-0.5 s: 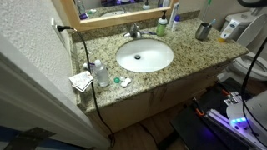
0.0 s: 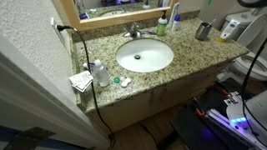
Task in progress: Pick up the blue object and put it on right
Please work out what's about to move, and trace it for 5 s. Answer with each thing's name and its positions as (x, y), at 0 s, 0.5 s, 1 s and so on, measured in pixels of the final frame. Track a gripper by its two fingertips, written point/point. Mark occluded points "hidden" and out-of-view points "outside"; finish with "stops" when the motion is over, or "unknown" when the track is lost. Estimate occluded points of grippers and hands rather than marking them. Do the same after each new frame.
gripper: outside outside outside outside outside outside outside outside outside (199, 5)/(193, 6) (194, 12)/(189, 12)

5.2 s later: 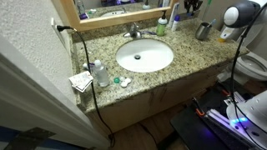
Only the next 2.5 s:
gripper: (192, 16)/(188, 15) (194, 17)/(190, 15) (202, 20)/(198, 19) (209, 27)/(205, 26) (209, 27)/(205, 26) (209, 27)/(202, 26)

